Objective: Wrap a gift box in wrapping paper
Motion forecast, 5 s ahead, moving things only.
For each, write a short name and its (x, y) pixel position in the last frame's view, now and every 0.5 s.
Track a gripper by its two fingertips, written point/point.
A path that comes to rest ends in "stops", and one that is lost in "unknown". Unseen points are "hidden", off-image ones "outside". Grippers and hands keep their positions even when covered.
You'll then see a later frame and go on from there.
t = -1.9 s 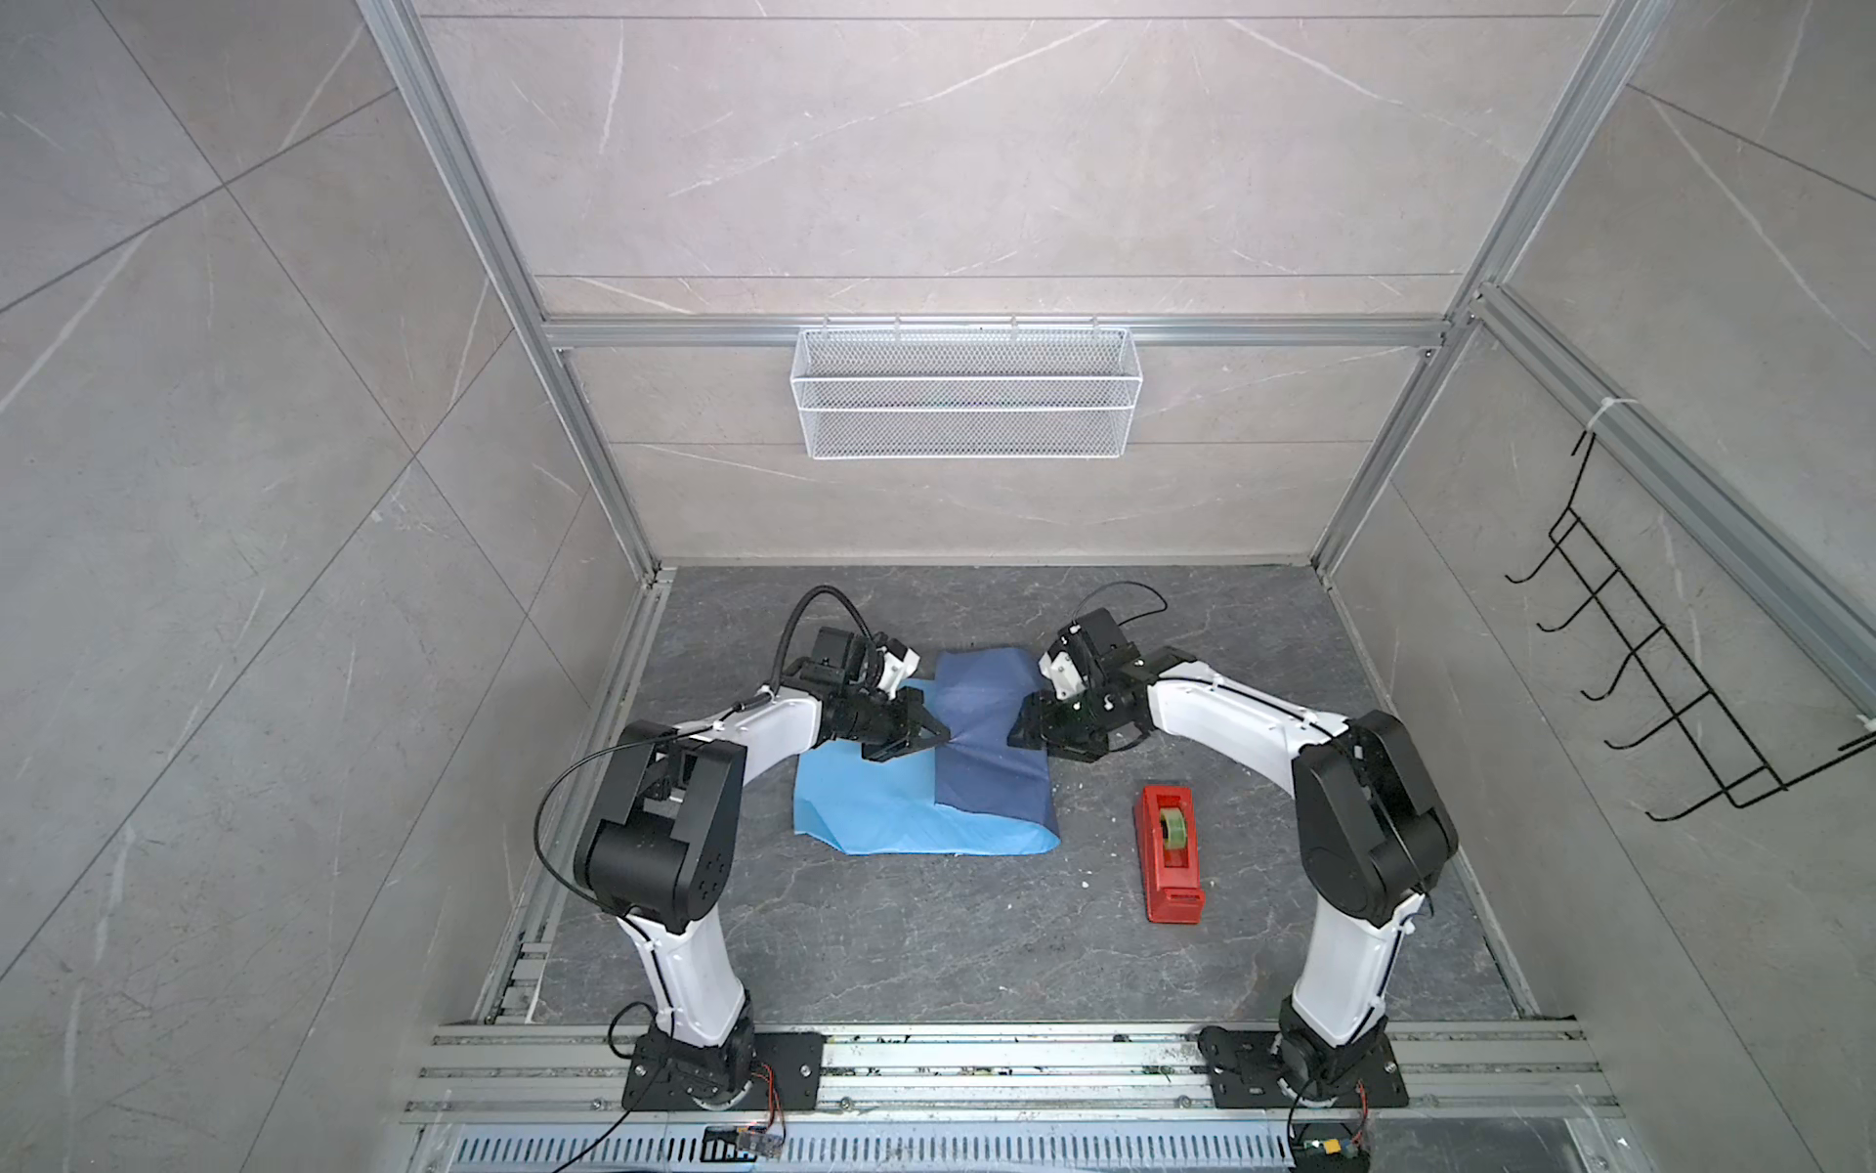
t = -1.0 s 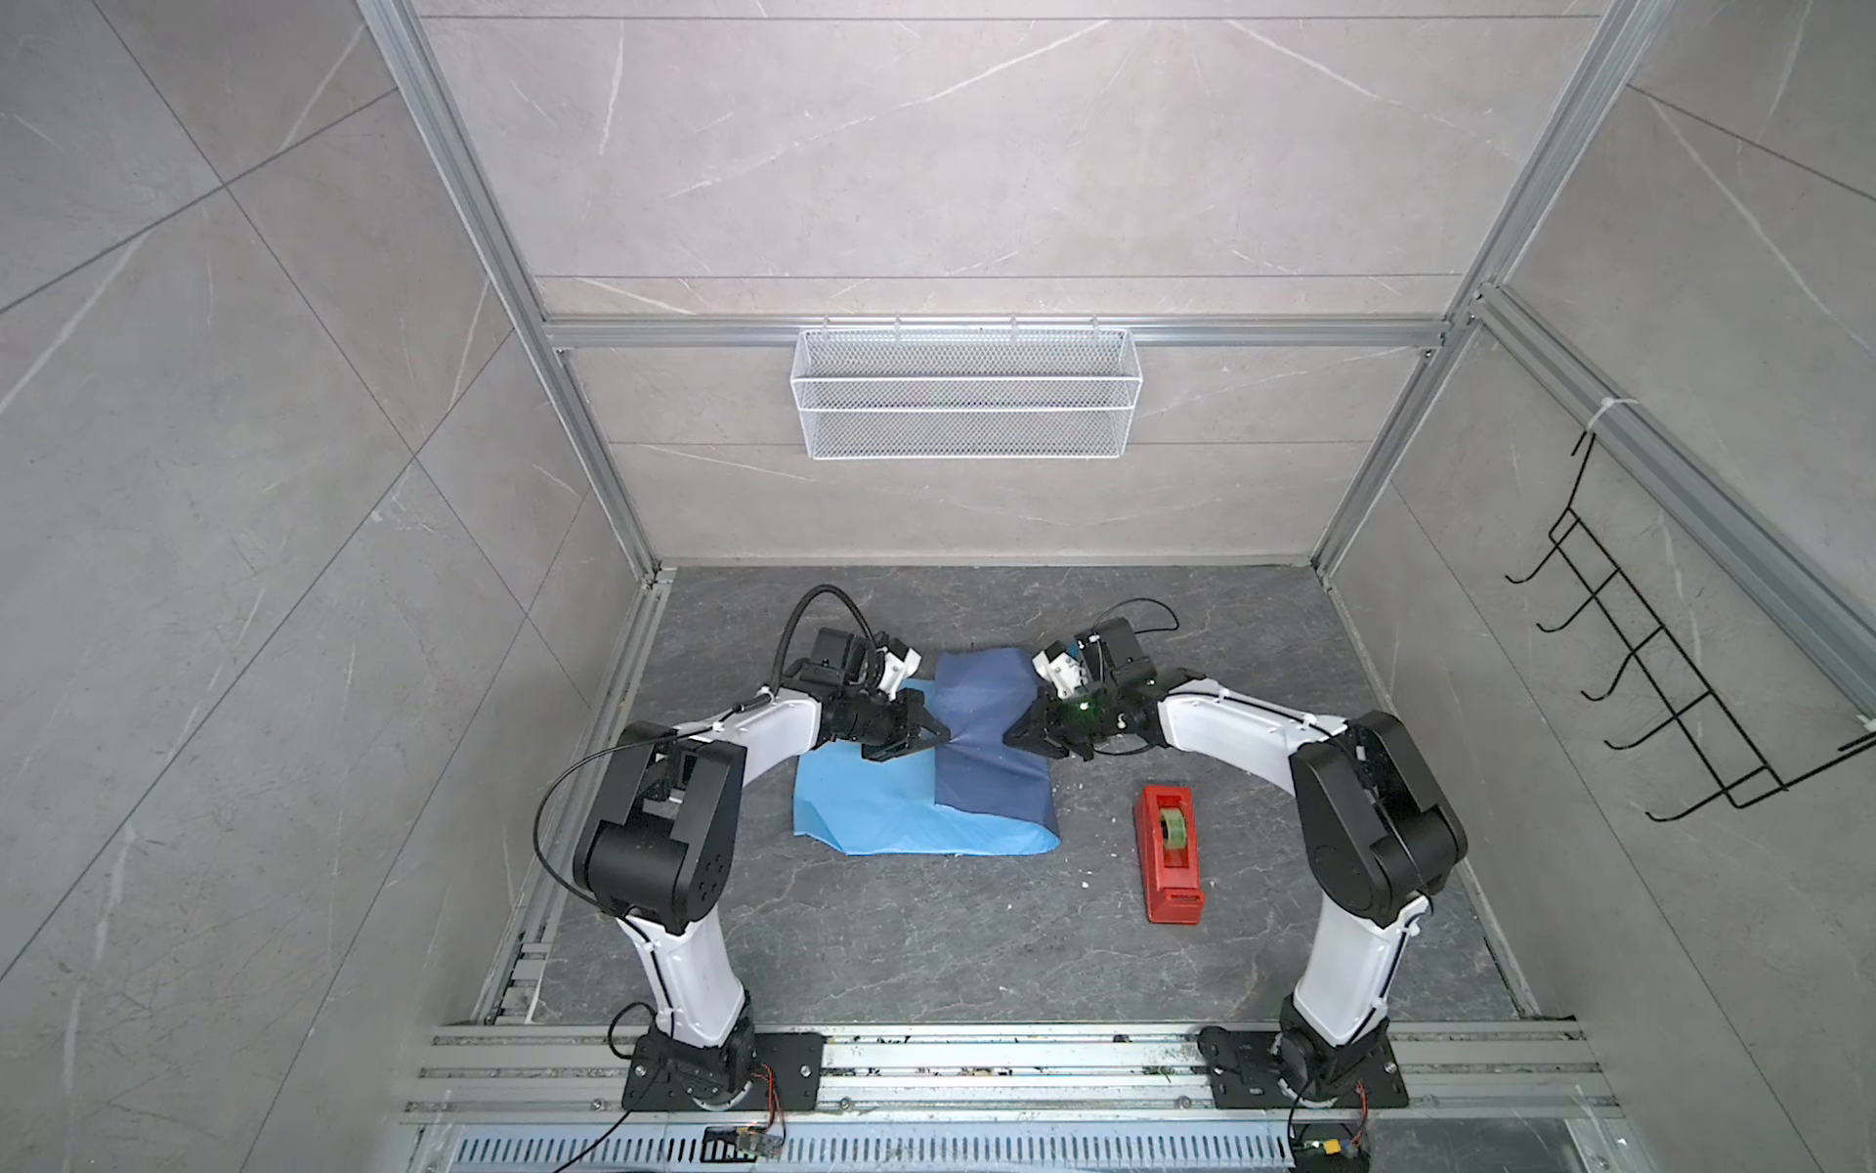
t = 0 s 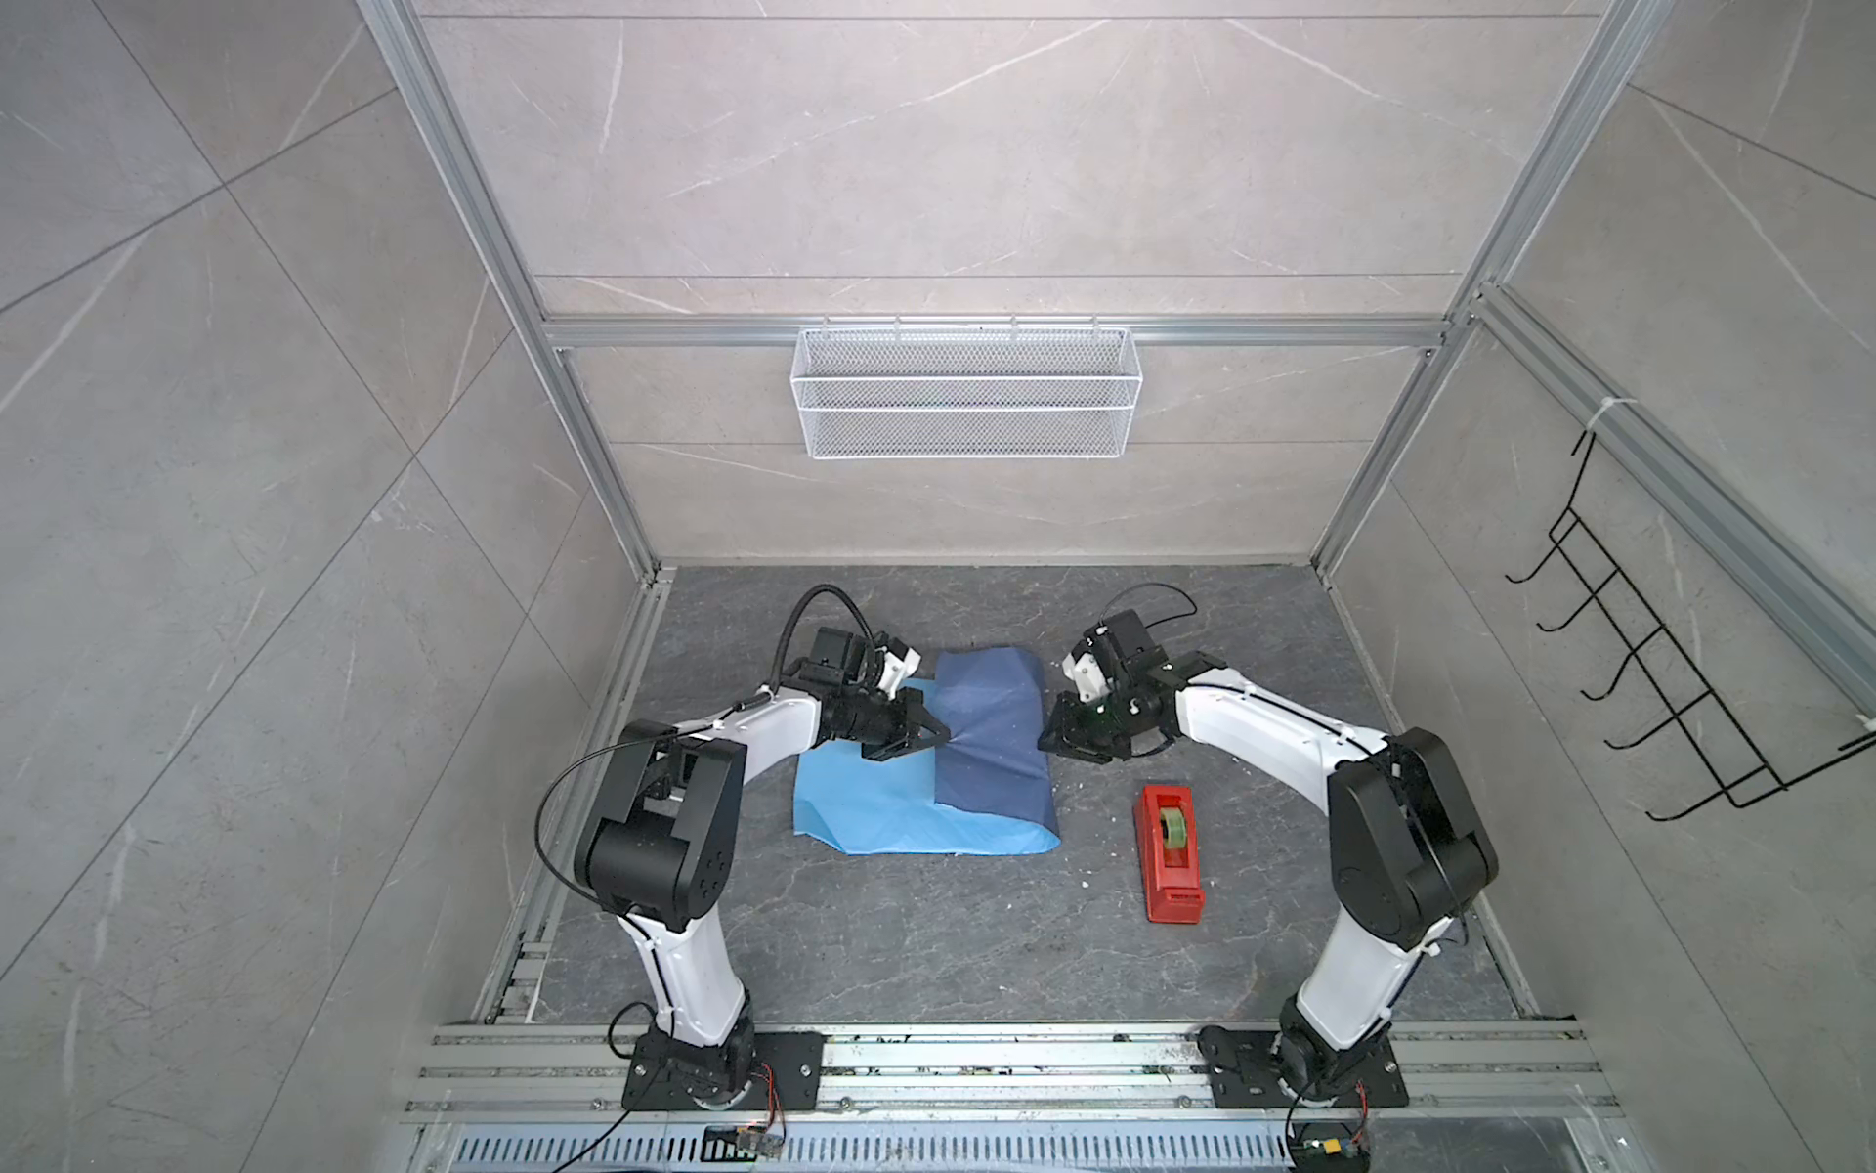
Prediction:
robot's left gripper: (946, 741)/(947, 740) (947, 741)/(947, 741) (947, 741)/(948, 740) (943, 741)/(949, 739) (922, 758)/(950, 749) (899, 778)/(927, 771) (913, 799)/(939, 794) (915, 828)/(937, 825) (906, 832)/(929, 829) (791, 763)/(818, 751) (795, 787)/(821, 771)

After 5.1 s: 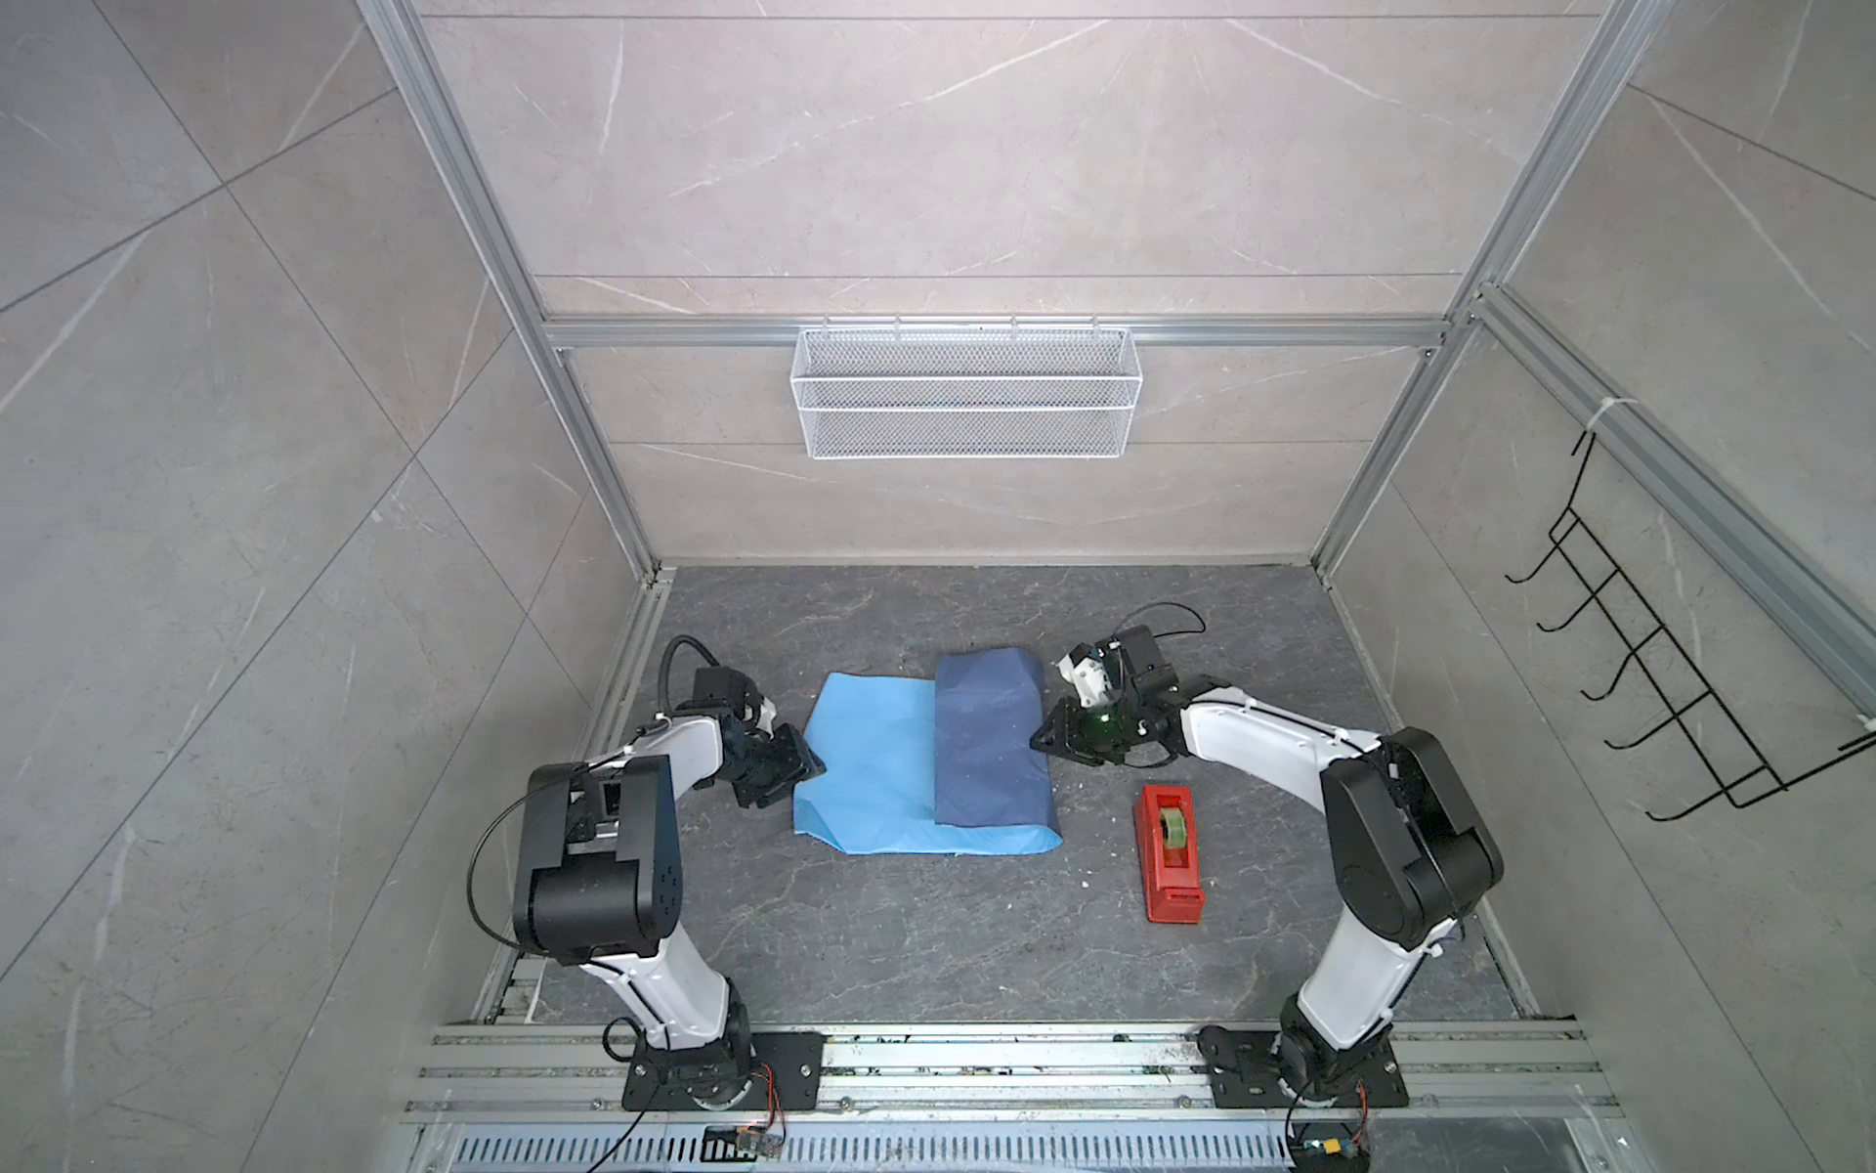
blue wrapping paper: (932, 762) (938, 760) (965, 757) (977, 757) (985, 757) (991, 754) (994, 754) (996, 757) (999, 761) (1011, 779) (1023, 789)
robot's left gripper: (799, 783)/(824, 766) (820, 755)/(821, 754) (879, 745)/(880, 744) (935, 726)/(936, 726) (954, 729)/(955, 728) (990, 736)/(991, 736) (1021, 736)/(1022, 736) (1030, 738)/(1031, 737) (1028, 755)/(1029, 755) (1038, 772)/(1041, 772) (1047, 782)/(1053, 782)

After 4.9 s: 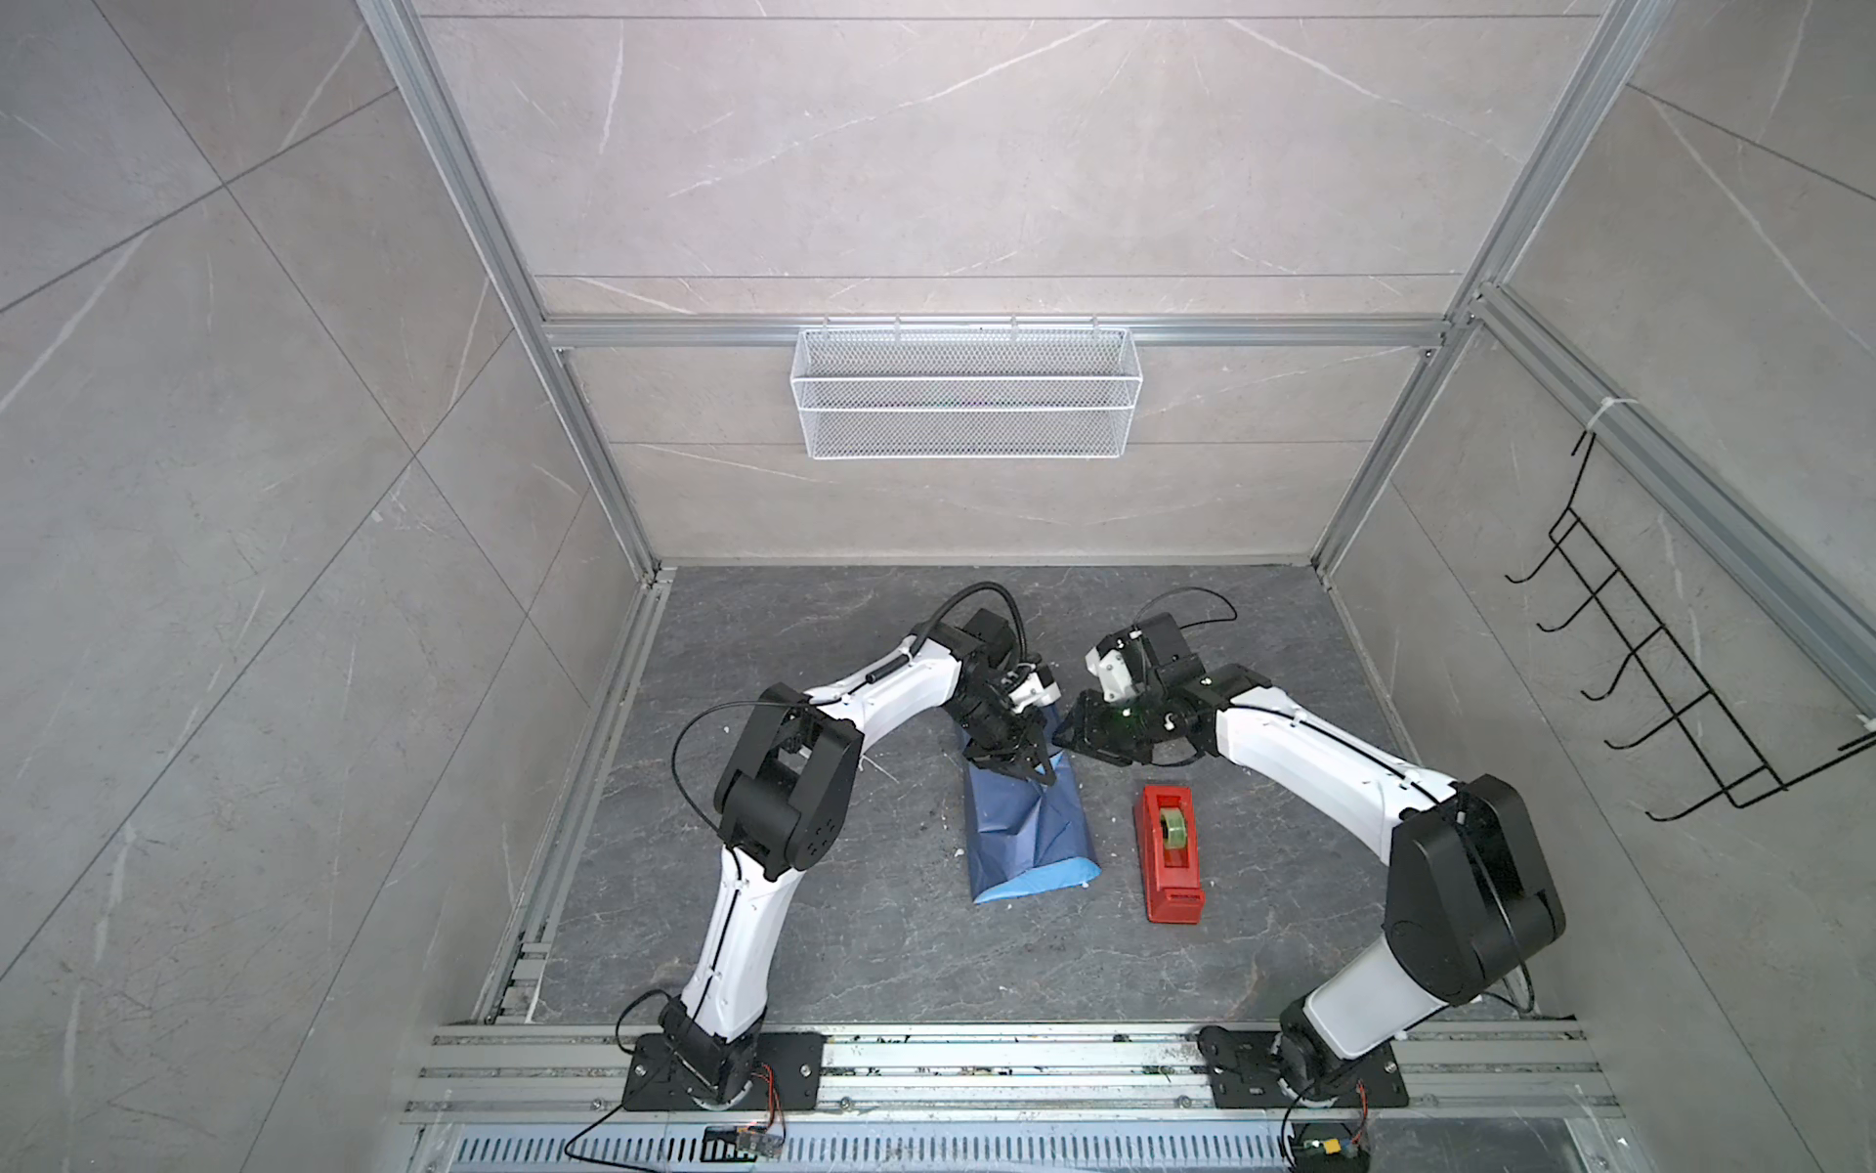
robot's left gripper: (1047, 782)/(1053, 782) (1046, 783)/(1054, 782) (1045, 784)/(1070, 783) (1045, 784)/(1071, 783) (1045, 781)/(1071, 781) (1007, 752)/(1044, 756) (952, 786)/(992, 783) (967, 784)/(1003, 780) stops
robot's right gripper: (1055, 739)/(1074, 745) (1050, 742)/(1069, 751) (1051, 743)/(1073, 753) (1048, 753)/(1073, 766) (1053, 761)/(1067, 768) (1051, 762)/(1065, 768) (1051, 761)/(1064, 767) (1047, 759)/(1068, 773) (1047, 786)/(1070, 800) (1050, 782)/(1076, 795) (1037, 781)/(1059, 793)

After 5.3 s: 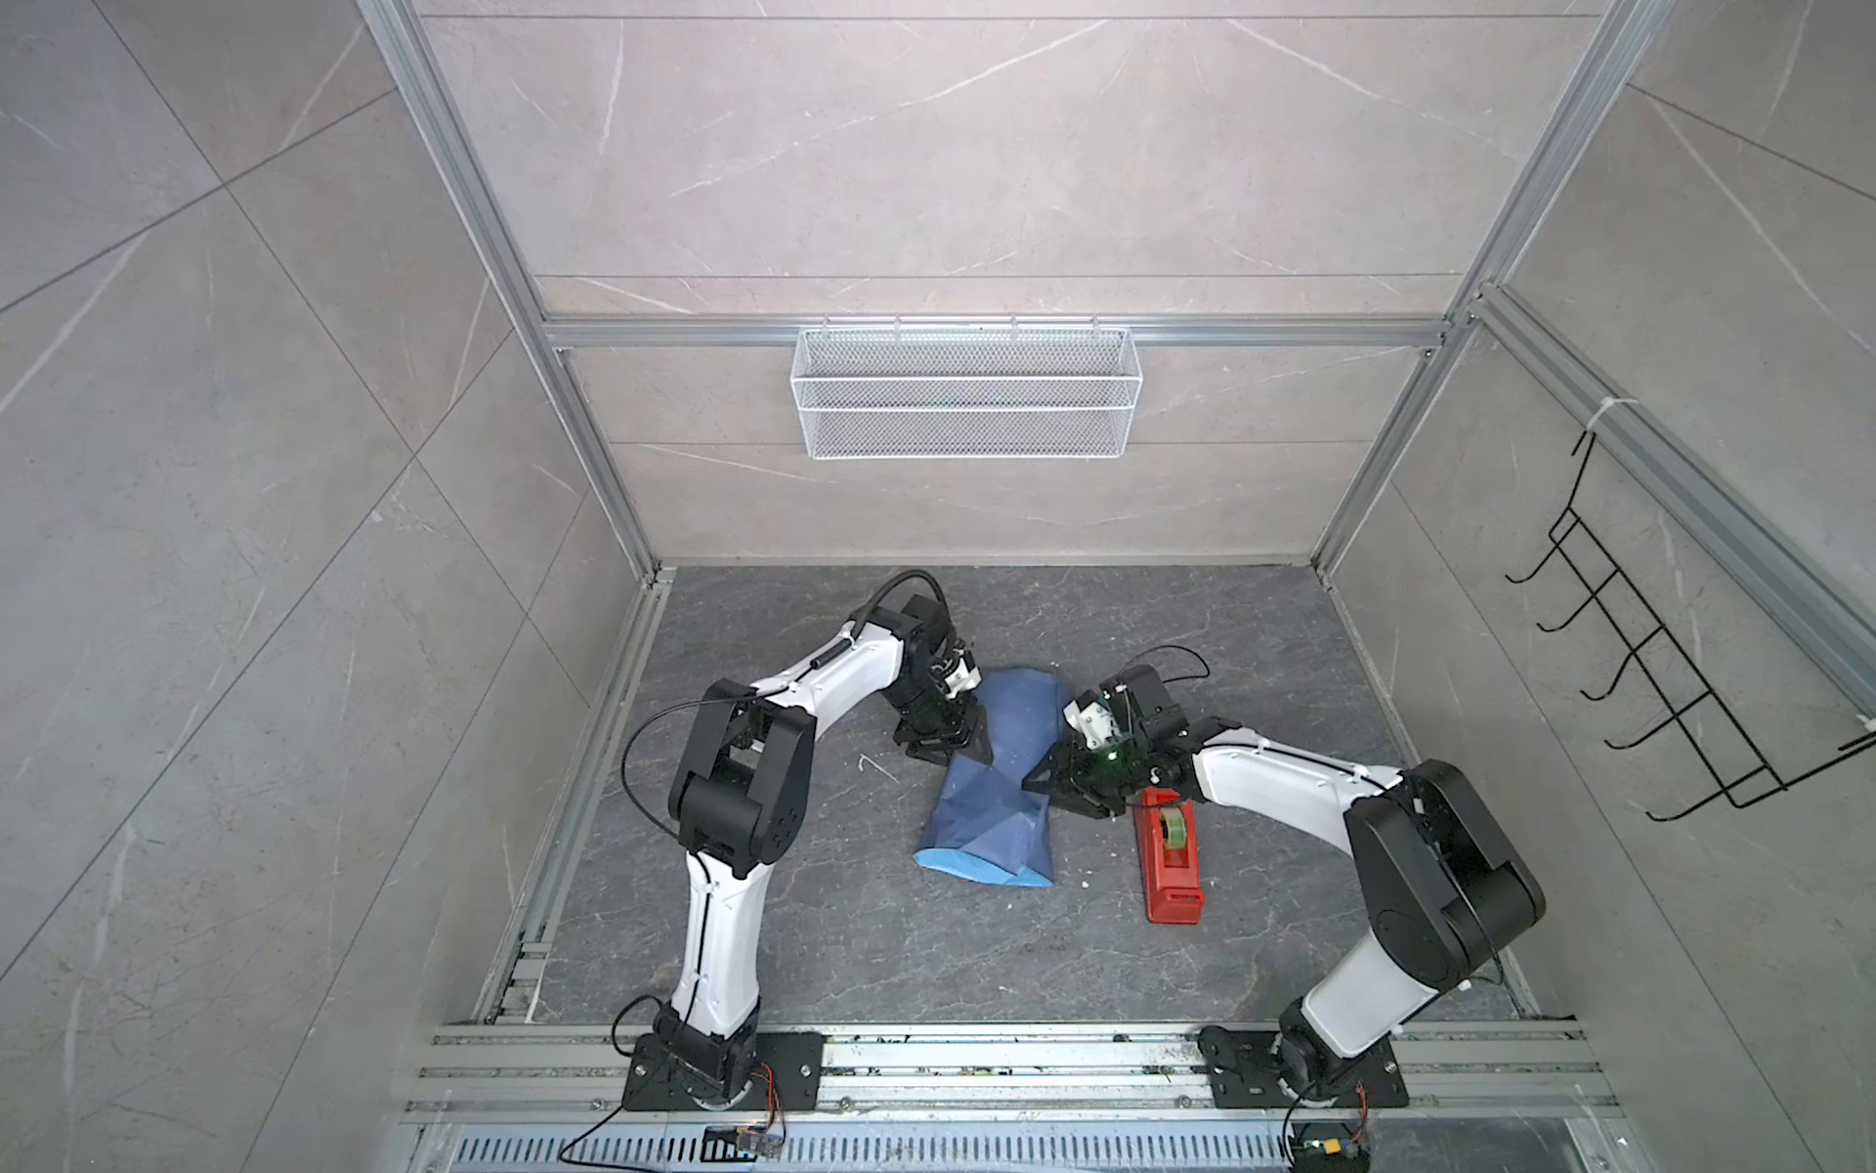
red tape dispenser: (1169, 850) (1169, 850) (1169, 850) (1169, 850) (1161, 842) (1167, 789) (1169, 768) stops
robot's right gripper: (1022, 786)/(1045, 800) (1030, 768)/(1052, 783) (1099, 773)/(1137, 788) (1135, 810)/(1202, 822) (1137, 809)/(1182, 815) (1150, 733)/(1203, 749) (1176, 720)/(1207, 740) (1171, 760)/(1188, 777) (1162, 771)/(1172, 784) (1164, 774)/(1164, 775) (1169, 737)/(1170, 738)

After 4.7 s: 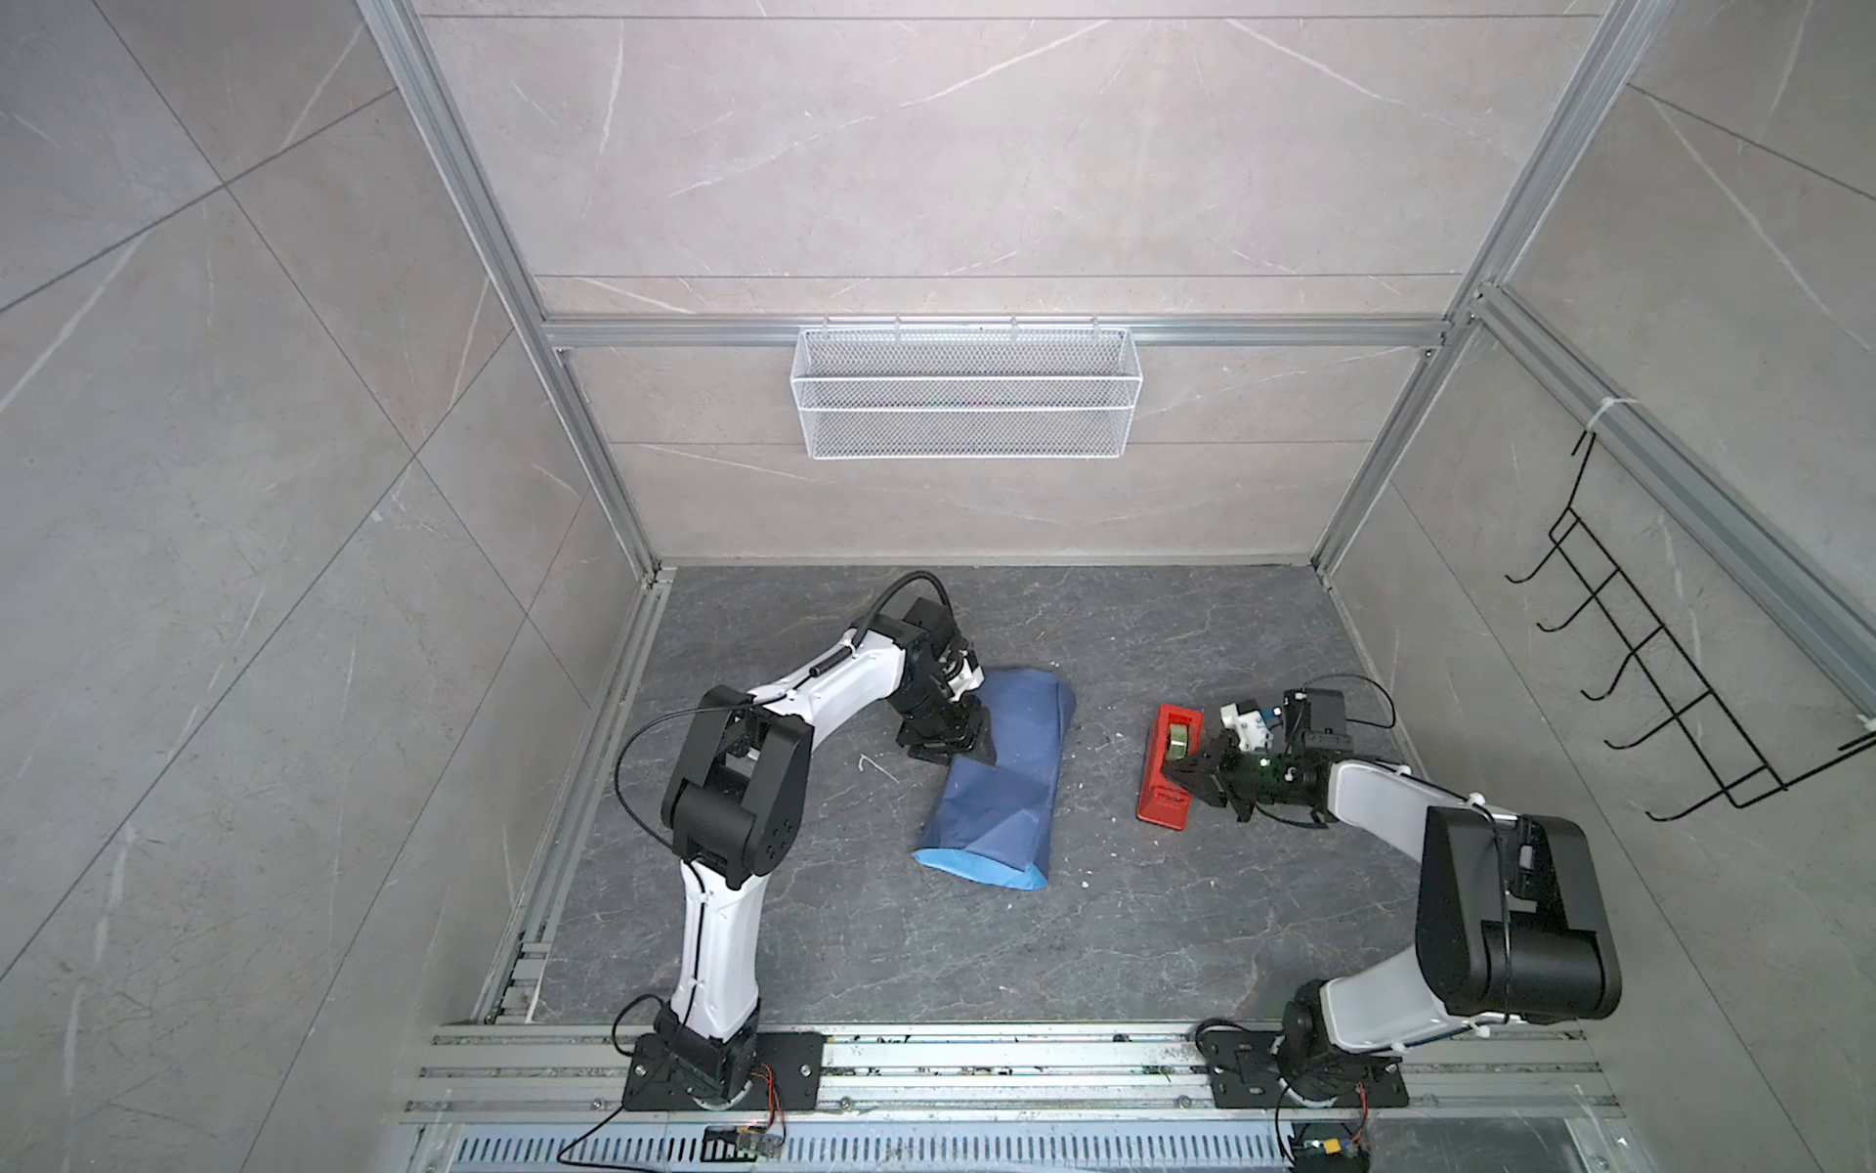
robot's right gripper: (1165, 769)/(1165, 770) (1171, 729)/(1171, 730) (1178, 692)/(1179, 694) (1180, 711)/(1181, 712) (1164, 804)/(1164, 805) (1158, 809)/(1159, 810) (1152, 812)/(1153, 813) (1147, 798)/(1148, 799) (1137, 821)/(1138, 822) (1159, 850)/(1160, 851) (1102, 776)/(1103, 776)

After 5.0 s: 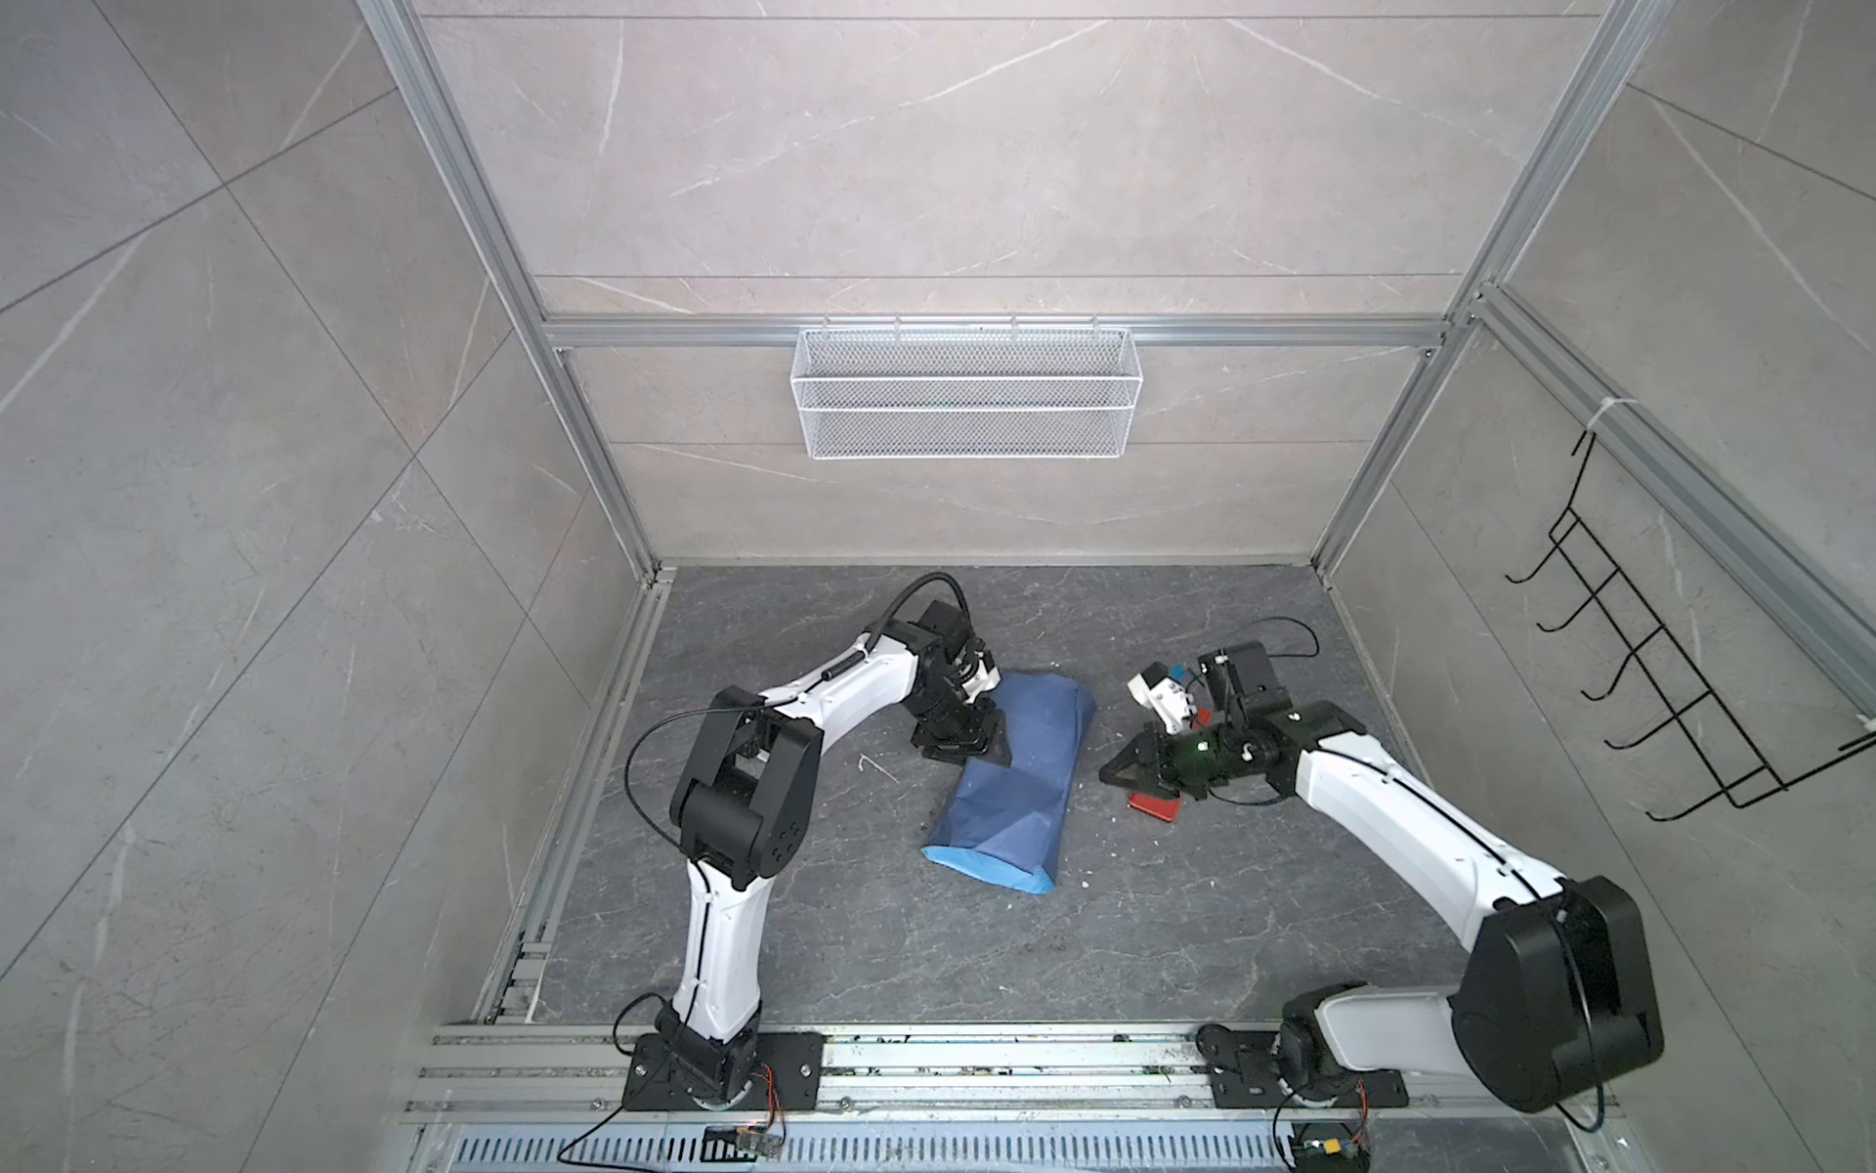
robot's right gripper: (1102, 776)/(1103, 776) (1059, 755)/(1060, 755) (1059, 780)/(1060, 780) (1062, 778)/(1063, 778) (1070, 782)/(1071, 783) (1071, 782)/(1073, 782) (1069, 775)/(1079, 777) (1066, 772)/(1080, 774) stops

